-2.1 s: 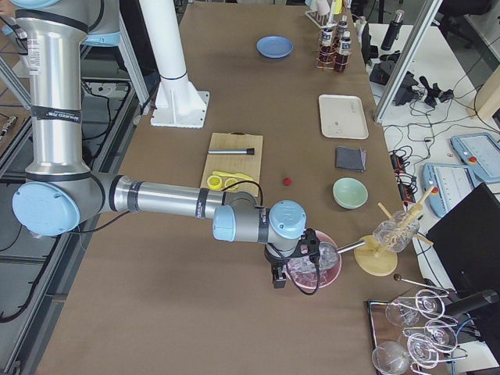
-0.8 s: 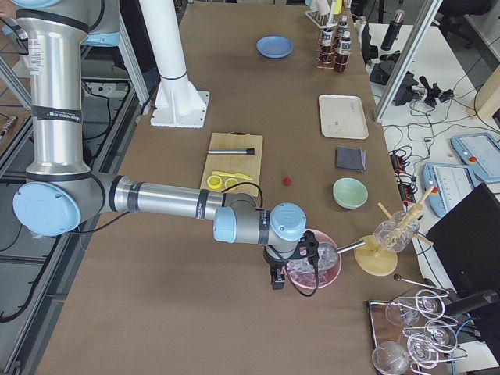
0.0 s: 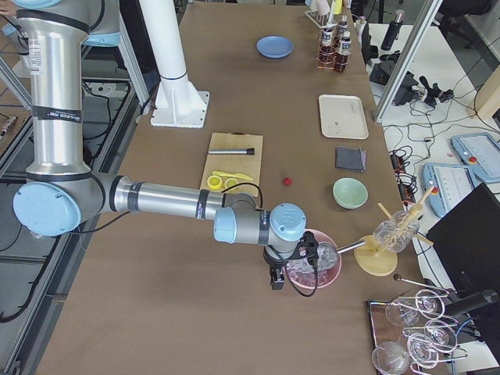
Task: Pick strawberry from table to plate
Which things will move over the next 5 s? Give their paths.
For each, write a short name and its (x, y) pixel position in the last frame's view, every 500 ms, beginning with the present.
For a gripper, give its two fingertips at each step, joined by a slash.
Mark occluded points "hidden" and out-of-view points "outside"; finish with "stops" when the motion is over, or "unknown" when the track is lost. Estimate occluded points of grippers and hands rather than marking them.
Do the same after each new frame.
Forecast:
blue plate: (274, 47) (274, 47) (274, 47) (274, 47) (274, 47) (274, 47) (274, 47) (278, 50) (282, 54) (284, 62) (282, 81)
robot's left gripper: outside outside outside/(288, 0) (298, 10)/(292, 16) (290, 27)/(285, 32) (282, 36)/(276, 40) (277, 40)/(271, 43) (276, 43)/(274, 44) (282, 45)/(282, 45) (289, 56)/(289, 56) (286, 82)/(286, 82)

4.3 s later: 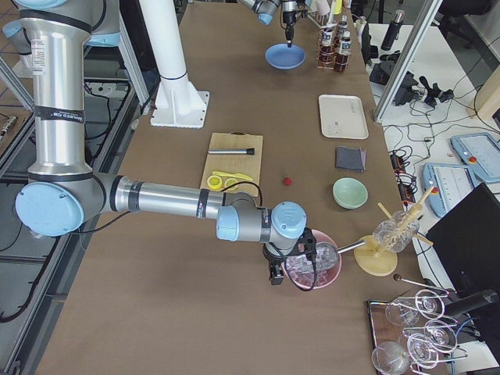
blue plate: (285, 56) (283, 75) (280, 94) (278, 106) stops
robot's left gripper: (289, 50)/(289, 50) (287, 74)/(287, 74) (283, 92)/(283, 93) (281, 96)/(281, 96) (285, 93)/(283, 95) (297, 69)/(294, 73) (306, 28)/(300, 33) outside/(295, 5) (290, 1)/(284, 5) stops
robot's right gripper: (268, 251)/(272, 278) (268, 250)/(272, 277) (268, 248)/(272, 275) (268, 248)/(272, 275) (276, 243)/(282, 269) (293, 215)/(300, 239) (300, 183)/(304, 204) (302, 165)/(305, 184) (296, 161)/(297, 178) (292, 168)/(292, 184) (291, 174)/(290, 188)

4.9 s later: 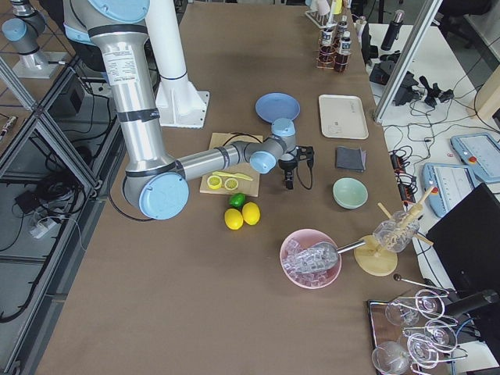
red strawberry: (287, 181) hidden hidden hidden hidden hidden (277, 105) stops
robot's left gripper: (287, 3)/(282, 6) (287, 3)/(281, 6) (287, 3)/(282, 6) (287, 3)/(282, 7) (285, 3)/(280, 7) outside/(279, 4) outside/(277, 4) outside/(276, 4) stops
robot's right gripper: (291, 174)/(291, 189) (289, 174)/(289, 187) (287, 178)/(287, 184) (290, 158)/(290, 164) (290, 128)/(289, 133) (280, 109)/(278, 114) (278, 105)/(276, 109) (277, 108)/(275, 112) (278, 107)/(275, 113) (285, 99)/(279, 111) (301, 110)/(295, 123)

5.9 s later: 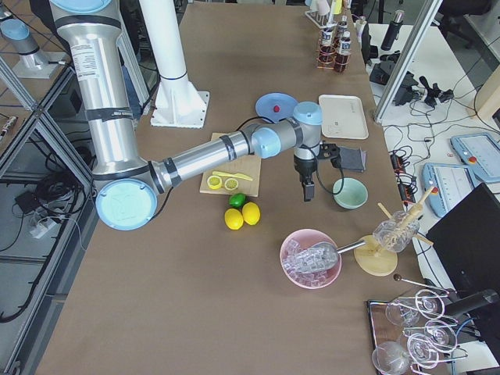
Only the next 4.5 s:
robot's right gripper: (302, 183)/(307, 201) (298, 229)/(306, 253) (287, 262)/(293, 291) (281, 268)/(285, 298) stops

